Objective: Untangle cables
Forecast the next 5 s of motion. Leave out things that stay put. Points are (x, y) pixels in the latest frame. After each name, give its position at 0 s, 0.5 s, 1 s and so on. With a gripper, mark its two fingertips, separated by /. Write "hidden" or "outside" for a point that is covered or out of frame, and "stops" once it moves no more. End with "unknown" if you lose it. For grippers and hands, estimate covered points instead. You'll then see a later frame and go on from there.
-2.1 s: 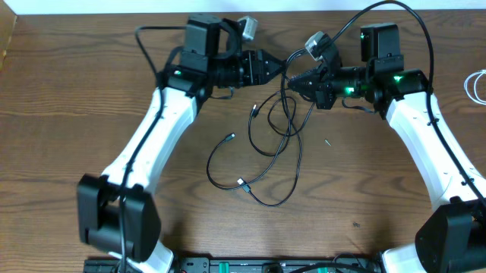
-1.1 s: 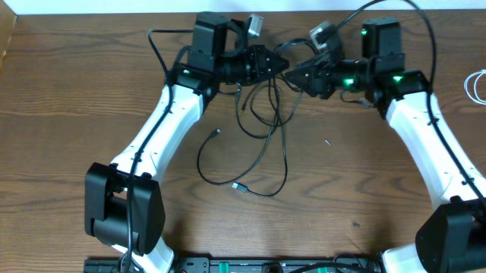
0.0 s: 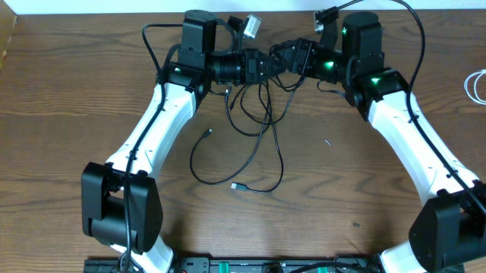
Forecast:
black cable with silver plug: (246, 127) (246, 127) (247, 127) (244, 127) (229, 133) (222, 136) (222, 134) (222, 127) (213, 110) (193, 118) (192, 120)
black cable with black plugs: (269, 111) (269, 111) (270, 114) (267, 120) (258, 132) (254, 136) (255, 131) (260, 118) (241, 85) (213, 97) (210, 102)
robot's left gripper: (285, 67)/(285, 67) (286, 63)/(286, 62) (289, 67)/(290, 67) (273, 85)/(274, 84) (244, 100)/(245, 100) (243, 99)/(244, 99) (243, 99)/(244, 99) (233, 99)/(234, 99) (217, 94)/(218, 94) (206, 93)/(207, 93) (213, 92)/(214, 91)
robot's right gripper: (274, 53)/(284, 56) (272, 47)/(280, 50) (281, 50)/(281, 50) (309, 50)/(309, 50) (333, 45)/(333, 45) (259, 79)/(267, 78) (232, 96)/(240, 94) (254, 73)/(254, 73) (319, 29)/(319, 29) (343, 28)/(343, 28) (284, 58)/(298, 60)

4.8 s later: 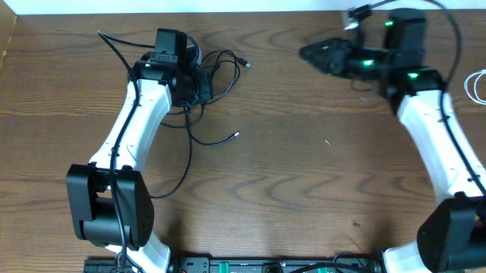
black cable with silver plug: (190, 118) (196, 124) (200, 126) (204, 127) (209, 124) (213, 120) (200, 121) stops
black cable with black plugs: (207, 100) (216, 105) (224, 110) (236, 112) (260, 104) (284, 96) (256, 103) (254, 98) (250, 97) (247, 97) (249, 92)
robot's left gripper: (207, 93)/(208, 93) (225, 88)/(226, 88) (243, 88)/(244, 88) (245, 90)/(247, 89) (216, 95)/(217, 95) (200, 95)/(202, 95) (200, 97)/(202, 97) (228, 76)/(229, 76) (228, 55)/(230, 55) (228, 59)/(230, 58) (228, 60)/(229, 60)
robot's right gripper: (299, 52)/(308, 56) (272, 69)/(287, 72) (250, 84)/(269, 89) (256, 91)/(256, 91) (320, 39)/(320, 39) (393, 35)/(393, 35) (387, 68)/(391, 72) (300, 77)/(316, 80) (271, 76)/(287, 74) (247, 107)/(261, 92) (235, 101)/(240, 93)

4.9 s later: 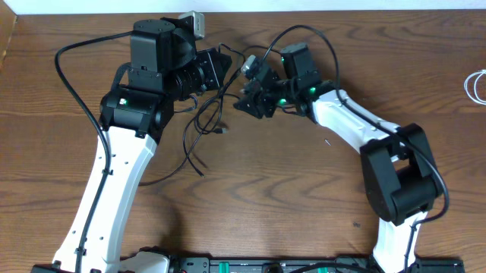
black cable with silver plug: (201, 121) (213, 108) (224, 100) (227, 110) (221, 114) (225, 111) (227, 105) (245, 105) (260, 109) (263, 112) (263, 112)
black cable with black plugs: (245, 97) (267, 71) (297, 57) (330, 80) (315, 96) (302, 115) (305, 115) (314, 114) (324, 115) (328, 117) (328, 117)
robot's left gripper: (228, 60)/(230, 60) (218, 66)/(219, 66) (204, 88)/(206, 87) (205, 91)/(207, 91) (217, 89)/(218, 88) (242, 63)/(243, 63) (251, 43)/(252, 42) (252, 51)/(253, 51) (183, 50)/(185, 50) (169, 61)/(170, 61) (245, 90)/(255, 91)
robot's right gripper: (235, 104)/(243, 90) (264, 73)/(264, 73) (353, 4)/(353, 4) (392, 26)/(392, 26) (349, 37)/(369, 46) (305, 59)/(330, 58) (269, 73)/(294, 65) (283, 67)/(312, 74) (331, 77)/(351, 85) (327, 79)/(347, 84) (323, 84)/(346, 89)

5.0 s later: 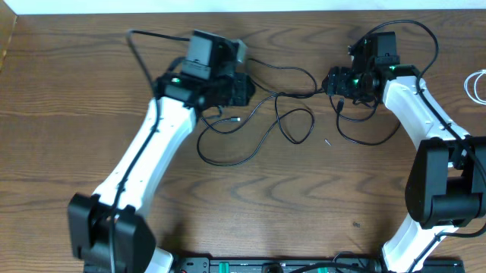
black cable with silver plug: (263, 112) (263, 112) (263, 112) (263, 113) (251, 121) (242, 130) (238, 131) (235, 130) (235, 125) (232, 120) (218, 114)
black cable with black plugs: (328, 117) (328, 117) (328, 117) (328, 117) (323, 118) (320, 122) (317, 124) (314, 124) (315, 122) (311, 120) (290, 118)
robot's left gripper: (245, 90)/(255, 91) (263, 105)/(280, 107) (275, 109)/(294, 113) (273, 114)/(280, 115) (260, 107)/(261, 107) (262, 115)/(263, 115) (253, 110)/(254, 110) (254, 111)/(255, 110) (252, 110)/(253, 110) (218, 89)/(219, 89) (195, 86)/(196, 86)
robot's right gripper: (323, 84)/(346, 89) (323, 85)/(346, 90) (322, 86)/(346, 92) (322, 86)/(346, 92) (321, 87)/(345, 92) (298, 90)/(315, 89) (269, 119)/(284, 103) (266, 116)/(276, 101) (269, 108)/(269, 108) (295, 99)/(295, 99) (324, 75)/(324, 74)

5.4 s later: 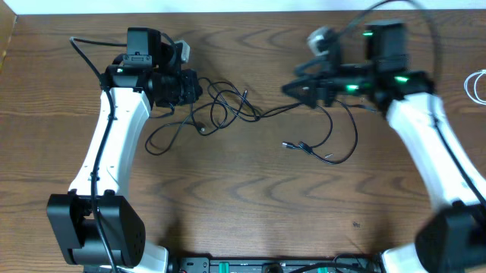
black cable with silver plug: (219, 114) (219, 115) (219, 116) (219, 117) (217, 117) (216, 116) (214, 111) (196, 100) (173, 88) (152, 102) (132, 127)
black cable with black plugs: (290, 118) (290, 118) (289, 115) (296, 101) (316, 80) (302, 94) (300, 100) (310, 99) (322, 97) (328, 111) (333, 127)
robot's left gripper: (200, 92)/(201, 92) (201, 94)/(202, 93) (201, 94)/(202, 94) (201, 94)/(202, 93) (200, 94)/(202, 94) (200, 94)/(201, 94) (200, 87)/(201, 87) (168, 18)/(170, 17) outside outside (73, 63)/(74, 62)
robot's right gripper: (277, 90)/(288, 75) (244, 107)/(246, 96) (238, 107)/(238, 106) (268, 69)/(268, 69) (388, 22)/(388, 22) (344, 42)/(344, 42) (337, 82)/(337, 82) (386, 94)/(386, 94) (427, 111)/(427, 111) (440, 118)/(440, 118) (447, 127)/(447, 127)

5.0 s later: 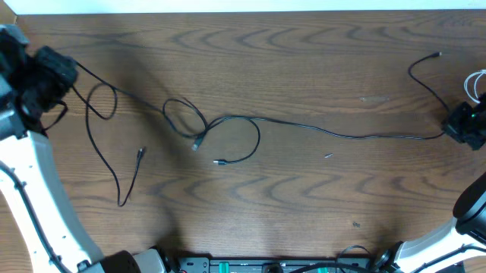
black cable with silver plug: (132, 127) (144, 131) (156, 136) (163, 139) (163, 139) (163, 139) (164, 129) (167, 121) (176, 127) (176, 136) (175, 139)
black cable with black plugs: (333, 127) (331, 126) (329, 124) (328, 124) (328, 124) (328, 124) (322, 113) (316, 102) stops
robot's left gripper: (73, 63)/(74, 62) (133, 70)/(134, 69) (132, 80)/(133, 80) (134, 81)/(135, 80) (136, 81)/(137, 80) (136, 81)/(137, 80) (136, 81)/(137, 80) (139, 85)/(140, 84) (162, 96)/(163, 95) (174, 115)/(175, 114) (176, 118)/(177, 117)
robot's right gripper: (447, 127)/(447, 127) (383, 88)/(405, 93) (289, 81)/(310, 71) (257, 99)/(272, 84) (254, 109)/(266, 94) (252, 115)/(261, 104) (255, 104)/(255, 104) (241, 24)/(241, 24) (257, 38)/(261, 36) (217, 76)/(226, 73) (218, 91)/(228, 87)

